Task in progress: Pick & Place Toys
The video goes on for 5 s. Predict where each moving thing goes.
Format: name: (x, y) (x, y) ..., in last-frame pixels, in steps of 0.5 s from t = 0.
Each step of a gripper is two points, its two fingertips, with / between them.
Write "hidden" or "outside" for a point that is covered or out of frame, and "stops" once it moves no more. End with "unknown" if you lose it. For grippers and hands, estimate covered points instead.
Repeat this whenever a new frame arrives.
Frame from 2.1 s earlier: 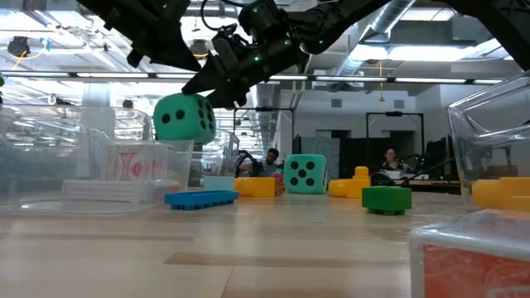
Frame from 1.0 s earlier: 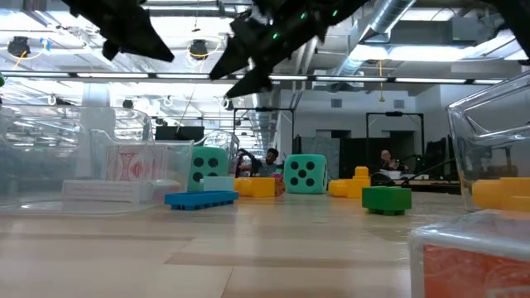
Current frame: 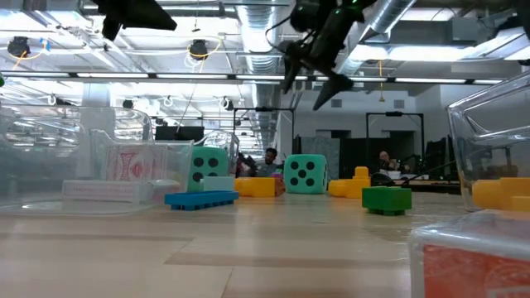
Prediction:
green foam die: (306, 174) (306, 174) (306, 174) (306, 174) (303, 174) (300, 174) (293, 147) (311, 55) (367, 3) hidden hidden
robot's left gripper: (178, 26)/(178, 26) (178, 25)/(178, 25) (178, 19)/(178, 19) (177, 17)/(177, 17) (178, 17)/(178, 17) (178, 17)/(178, 17) (177, 15)/(177, 15) outside outside outside outside
robot's right gripper: (286, 94)/(314, 109) (287, 125)/(299, 124) (293, 128)/(307, 133) (298, 147)/(309, 149) (305, 161)/(315, 159) (298, 167)/(309, 167) (297, 157)/(306, 160) (300, 37)/(310, 56) outside/(372, 23) outside outside

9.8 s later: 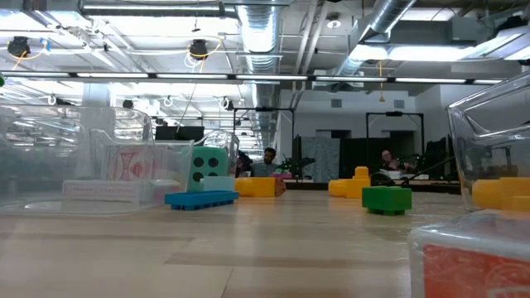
green foam die: hidden hidden hidden hidden hidden hidden hidden (208, 1) (189, 58) (170, 114) (158, 132)
robot's left gripper: outside outside outside outside outside outside outside outside (193, 65)/(213, 63) (163, 112)/(187, 112) (140, 134)/(166, 135)
robot's right gripper: outside outside outside outside outside outside outside/(291, 10) outside/(326, 3) outside/(331, 1) stops

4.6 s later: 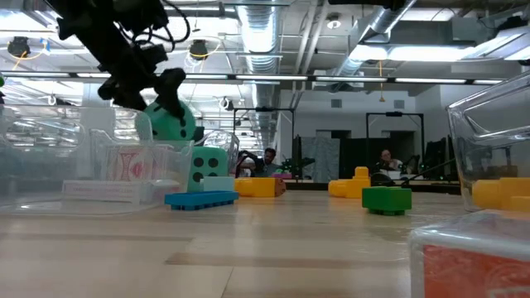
green foam die: (166, 126) (156, 133) (146, 141) (144, 142) (147, 144) (151, 142) (149, 139) (147, 137) (150, 137) (148, 139) (146, 142)
robot's left gripper: (157, 117)/(181, 118) (137, 136)/(163, 138) (134, 139)/(161, 142) (134, 140)/(162, 143) (139, 138)/(167, 140) (143, 133)/(170, 134) (142, 126)/(168, 124) (139, 124)/(164, 122) (140, 121)/(165, 120) (140, 128)/(165, 124) (139, 134)/(165, 128)

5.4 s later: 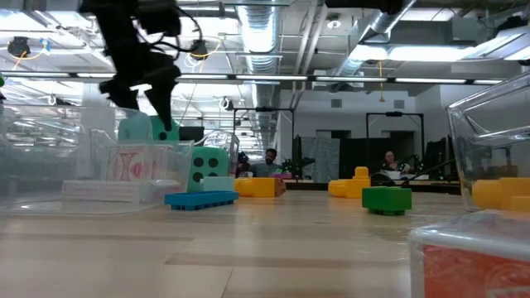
green foam die: (149, 138) (154, 152) (160, 165) stops
brown wooden toy: (274, 187) (281, 187) (288, 187) (297, 187) (307, 187) (311, 187) (314, 187) stops
robot's left gripper: (145, 126)/(169, 125) (143, 126)/(163, 130) (144, 103)/(164, 97) (172, 56)/(180, 22) (215, 4)/outside outside (281, 61)/(287, 51) (244, 139)/(240, 142) (242, 142)/(238, 142) (236, 165)/(233, 169) (214, 178)/(210, 183)
robot's right gripper: outside/(328, 6) outside/(326, 5) outside/(325, 2) outside/(325, 2) outside/(328, 8) outside outside outside stops

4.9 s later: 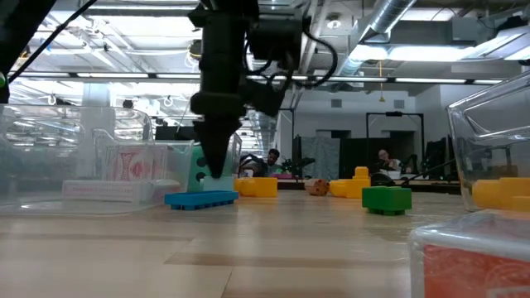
pale blue block: (218, 186) (218, 186) (218, 186) (236, 127) hidden hidden hidden hidden hidden hidden hidden
robot's left gripper: (217, 174)/(214, 179) (219, 182)/(217, 187) (220, 184)/(220, 185) (236, 123)/(236, 122) outside outside outside outside outside outside outside

